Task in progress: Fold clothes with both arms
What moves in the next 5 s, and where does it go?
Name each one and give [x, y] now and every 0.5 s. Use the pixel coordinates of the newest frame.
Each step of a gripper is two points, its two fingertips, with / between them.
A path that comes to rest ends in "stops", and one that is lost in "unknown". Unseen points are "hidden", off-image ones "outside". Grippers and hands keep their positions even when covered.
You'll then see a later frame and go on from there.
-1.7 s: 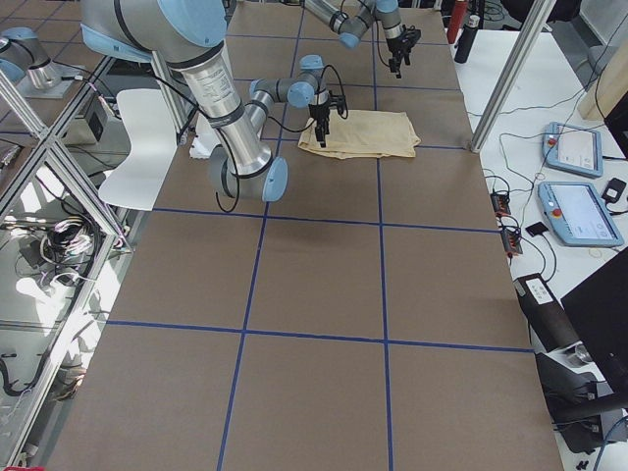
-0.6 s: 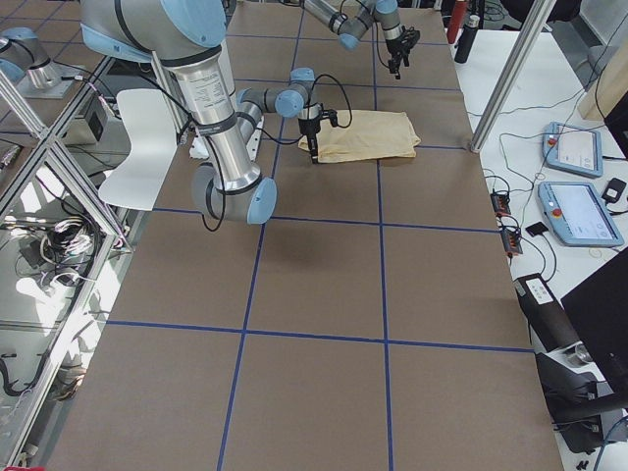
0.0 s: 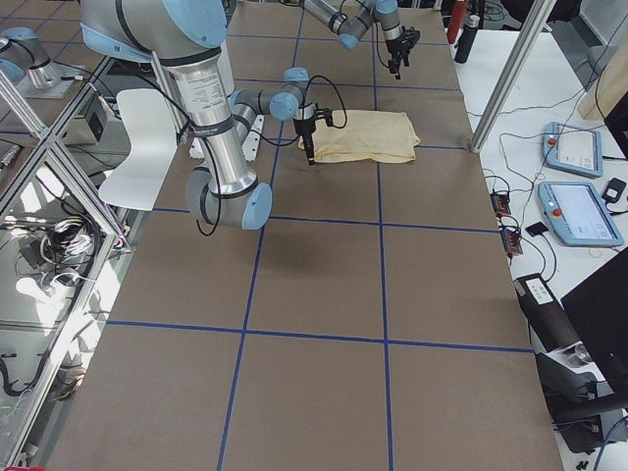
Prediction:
robot's left gripper: [406, 68]/[397, 80] [406, 68]/[397, 80] [405, 68]/[397, 80] [404, 69]/[396, 80] [404, 69]/[396, 81] [404, 69]/[396, 81] [392, 70]/[385, 80] [344, 87]/[340, 93] [320, 104]/[319, 110] [319, 112]/[318, 116] [316, 114]/[315, 119]
robot's right gripper: [310, 158]/[311, 165] [327, 143]/[330, 156] [333, 146]/[337, 154] [334, 149]/[336, 153] [333, 150]/[333, 151] [327, 159]/[327, 162] [325, 147]/[327, 160] [319, 144]/[319, 162] stops

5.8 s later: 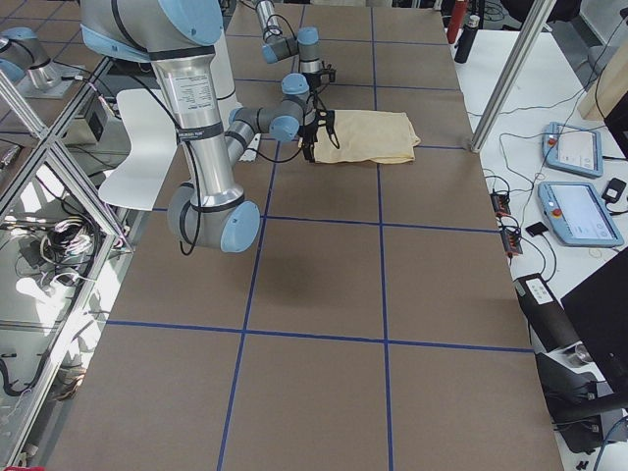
pale yellow shirt: [359, 136] [359, 136] [359, 136] [359, 136] [359, 136] [359, 136] [359, 136] [356, 136] [348, 136] [335, 136] [323, 136]
robot's left gripper: [315, 118]/[314, 118] [314, 117]/[314, 117] [314, 117]/[314, 117] [314, 117]/[314, 117] [314, 117]/[314, 117] [314, 116]/[314, 116] [314, 116]/[314, 116] [313, 114]/[313, 114] [300, 106]/[300, 107] [284, 88]/[284, 88] [294, 98]/[294, 98]
robot's right gripper: [314, 142]/[310, 160] [318, 139]/[308, 154] [321, 142]/[310, 152] [318, 145]/[307, 155] [315, 147]/[307, 154] [315, 148]/[308, 154] [312, 149]/[312, 149] [312, 147]/[311, 148] [293, 134]/[293, 135] [273, 122]/[272, 122] [292, 127]/[292, 128]

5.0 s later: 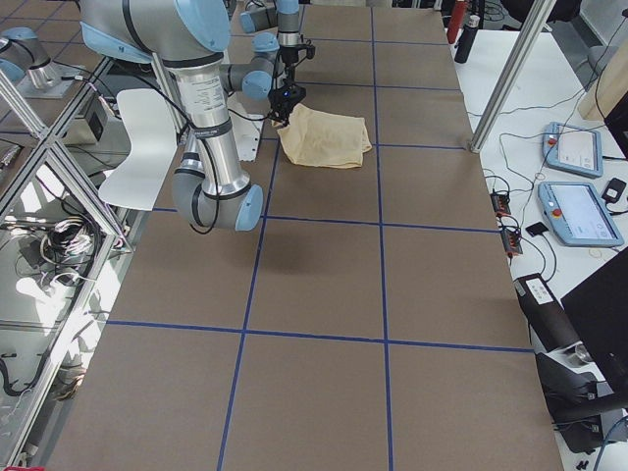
pale yellow shirt: [323, 136] [335, 138] [340, 138] [341, 137] [342, 137] [342, 137] [344, 138] stops
robot's left gripper: [292, 97]/[292, 98] [330, 92]/[330, 92] [347, 101]/[347, 101] [358, 107]/[358, 107] [366, 101]/[364, 106] [378, 79]/[370, 89] [379, 77]/[371, 86] [378, 76]/[370, 86] [377, 75]/[369, 85] [377, 75]/[369, 84] [371, 61]/[362, 70]
robot's right gripper: [290, 127]/[290, 127] [333, 127]/[332, 128] [353, 128]/[352, 128] [361, 135]/[361, 136] [369, 127]/[361, 139] [357, 119]/[347, 134] [342, 126]/[338, 140] [354, 134]/[354, 148] [385, 136]/[385, 149] [391, 136]/[392, 150] [390, 143]/[392, 159]

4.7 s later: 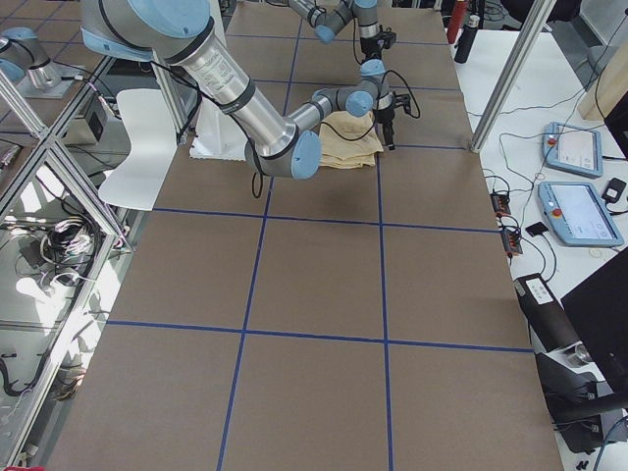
robot's left gripper: [375, 72]/[367, 81] [371, 49]/[362, 59] [377, 11]/[366, 22] outside outside outside outside stops
robot's right gripper: [391, 136]/[392, 150] [385, 153]/[389, 170] [362, 192]/[370, 213] [327, 254]/[337, 282] [288, 291]/[290, 324] stops

